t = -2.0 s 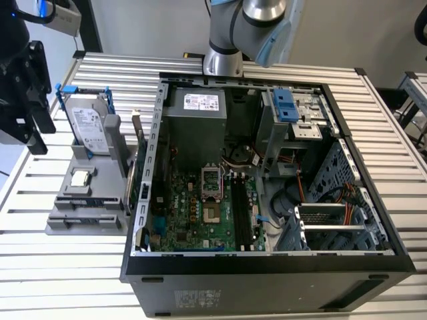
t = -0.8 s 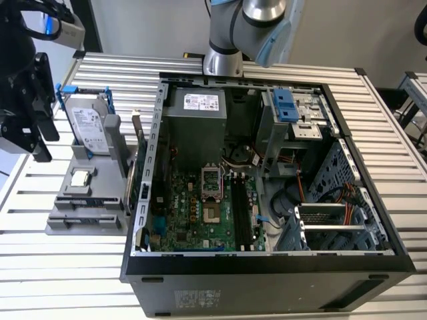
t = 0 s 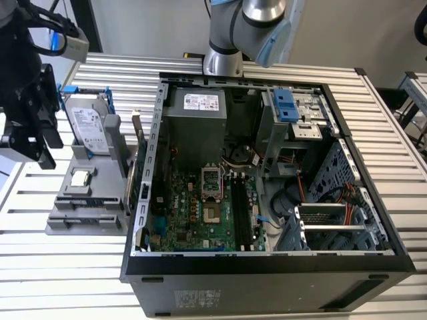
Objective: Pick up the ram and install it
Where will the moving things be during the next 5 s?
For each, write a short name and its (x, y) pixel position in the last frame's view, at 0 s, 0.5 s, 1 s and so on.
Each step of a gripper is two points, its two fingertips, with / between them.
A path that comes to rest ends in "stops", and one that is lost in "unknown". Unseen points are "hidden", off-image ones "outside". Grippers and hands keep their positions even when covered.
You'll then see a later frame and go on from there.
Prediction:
gripper: outside outside outside outside/(2, 248) outside/(5, 250) outside/(5, 250) outside/(6, 251) outside/(9, 253) stops

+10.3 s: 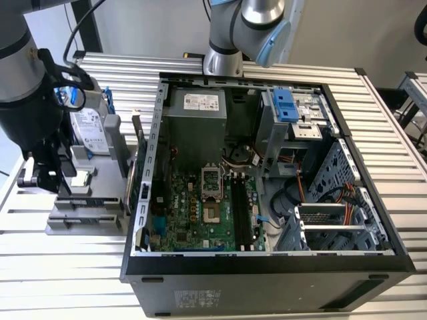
gripper: outside/(13, 259) outside/(14, 259) outside/(14, 259) outside/(15, 260) (0, 211)/(16, 260) (3, 213)/(19, 262) (7, 216)/(22, 264) (11, 218)/(24, 267) (14, 221)/(26, 270) (17, 226)/(29, 274) (20, 229)/(30, 278)

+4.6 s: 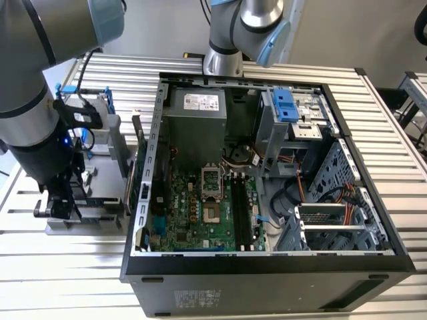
gripper: (17, 227)/(29, 275) (20, 229)/(31, 278) (23, 232)/(34, 281) (25, 234)/(35, 282) (26, 235)/(37, 283) (26, 234)/(36, 281) (26, 234)/(36, 281) (26, 235)/(37, 282) (27, 236)/(38, 284) (27, 236)/(38, 284) (35, 261)/(35, 261)

